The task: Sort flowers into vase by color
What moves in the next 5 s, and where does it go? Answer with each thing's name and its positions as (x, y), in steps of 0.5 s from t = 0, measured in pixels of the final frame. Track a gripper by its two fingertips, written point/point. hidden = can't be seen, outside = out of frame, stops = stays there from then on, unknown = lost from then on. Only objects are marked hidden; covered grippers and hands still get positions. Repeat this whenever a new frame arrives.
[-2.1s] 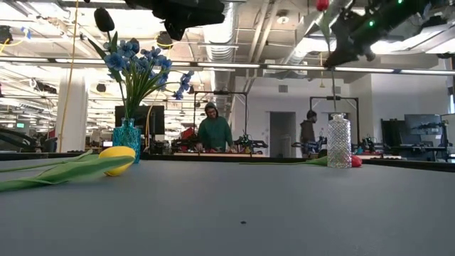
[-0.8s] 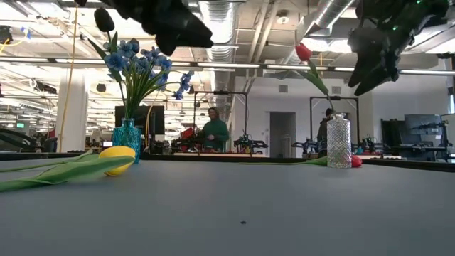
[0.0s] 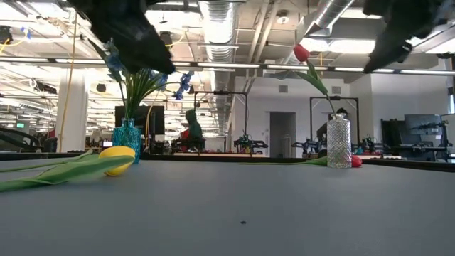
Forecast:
robot's left gripper: (176, 71)/(173, 61) (283, 97)/(288, 101) (282, 129)/(285, 134) (262, 137)/(265, 138) (248, 144)/(251, 145) (242, 154)/(244, 155) (230, 157)/(231, 158) (259, 105)/(261, 104) (255, 25)/(257, 23) outside outside
robot's right gripper: (369, 58)/(365, 73) (403, 84)/(392, 103) (394, 88)/(385, 105) (377, 92)/(372, 106) (367, 96)/(364, 108) (363, 95)/(361, 106) (364, 97)/(359, 105) (367, 79)/(364, 89) (336, 24)/(341, 36) (301, 23)/(310, 33) (281, 77)/(290, 86)

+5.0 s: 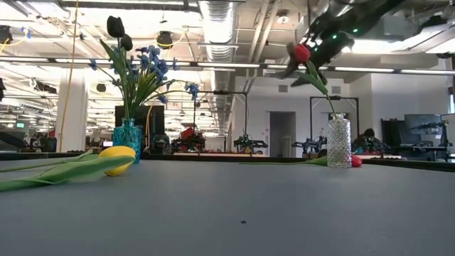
red tulip: (318, 162) (318, 162) (318, 162) (318, 162) (318, 162) (315, 154) (304, 108) (322, 47) (365, 50) (409, 53) (355, 98)
robot's left gripper: outside outside outside outside outside outside outside outside outside (203, 24)/(204, 12) (237, 74)/(241, 51)
robot's right gripper: (281, 77)/(290, 86) (280, 120)/(289, 125) (290, 139)/(295, 140) (304, 158)/(306, 158) (307, 167)/(308, 166) (302, 161)/(303, 160) (291, 108)/(291, 108) (305, 19)/(305, 19) outside (382, 44)/(381, 44) (343, 103)/(343, 102)

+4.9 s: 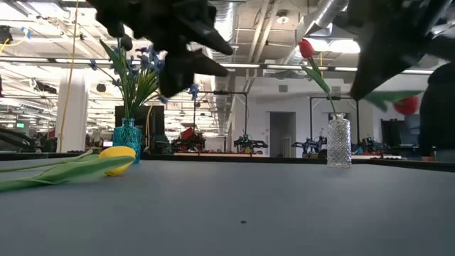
red tulip: (365, 99) (315, 97) (285, 95) (280, 96) (274, 70) (276, 22) (279, 12) (282, 13) (290, 10) (300, 9) (318, 19)
robot's left gripper: (228, 70)/(231, 53) (264, 100)/(268, 62) (265, 103)/(268, 72) (269, 93)/(269, 92) (276, 95)/(276, 95) outside outside outside outside (285, 14)/(288, 3) (259, 33)/(262, 25)
robot's right gripper: (354, 98)/(353, 97) (293, 97)/(292, 97) (286, 93)/(286, 93) (285, 94)/(281, 88) (315, 74)/(298, 58) (341, 53)/(329, 61) (285, 17)/(280, 30) outside/(273, 15) (268, 9)/(268, 10) (298, 15)/(298, 15) (346, 54)/(347, 54)

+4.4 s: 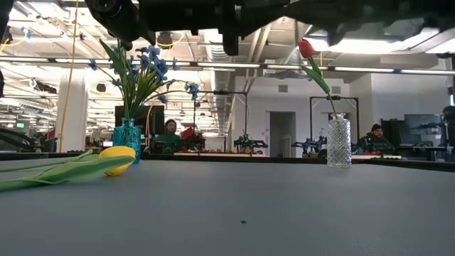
red tulip: (316, 77) (316, 77) (316, 77) (316, 77) (319, 75) (323, 73) (323, 73) (324, 72) (325, 72) (317, 77) (314, 80)
red tulip: (296, 7) (315, 17) (333, 27) (343, 34) (347, 40) (358, 46) (357, 46) (356, 48) (354, 52) (355, 64) (348, 71)
robot's left gripper: (286, 7)/outside (262, 34)/(265, 24) (251, 48)/(254, 43) (244, 62)/(246, 58) (240, 65)/(242, 61) (243, 59)/(245, 54) stops
robot's right gripper: (286, 12)/(286, 13) (344, 45)/(344, 45) (339, 54)/(340, 54) (332, 71)/(332, 71) (335, 77)/(336, 77) (340, 83)/(340, 83) (339, 84)/(340, 84) (339, 85)/(340, 85) (337, 90)/(339, 90) (335, 94)/(339, 95) (338, 100)/(343, 100)

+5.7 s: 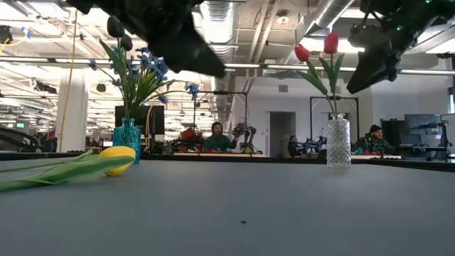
yellow tulip: (75, 169) (75, 169) (75, 169) (75, 169) (80, 171) (125, 175) (199, 71) (241, 22) (256, 20) (261, 21) (269, 21)
robot's left gripper: (225, 75)/(225, 70) (131, 124)/(126, 120) (41, 116)/(44, 102) outside/(5, 173) (9, 212)/(13, 214) (54, 201)/(55, 202) (215, 23)/(215, 23) outside outside outside outside
robot's right gripper: (347, 90)/(350, 94) (363, 81)/(364, 85) (388, 54)/(384, 62) (432, 44)/(421, 55) outside outside outside outside/(389, 11) outside outside outside

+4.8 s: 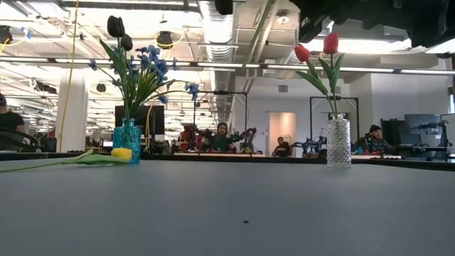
yellow tulip: (262, 23) (301, 25) (354, 30) (356, 27) (353, 27) (344, 34) (342, 43) (346, 54) (349, 61) stops
robot's left gripper: outside outside (223, 29)/(228, 15) (217, 42)/(221, 29) (217, 42)/(221, 29) (218, 39)/(223, 24) (218, 41)/(223, 26) (218, 43)/(224, 29) (219, 43)/(223, 28) (178, 103)/(178, 90) (90, 155)/(95, 154)
robot's right gripper: outside outside (354, 3)/(354, 3) (355, 26)/(355, 26) (347, 51)/(347, 51) (338, 60)/(338, 60) (340, 75)/(340, 75) (337, 85)/(341, 85) (340, 83)/(350, 87) (355, 79)/(362, 88) (367, 73)/(369, 89)

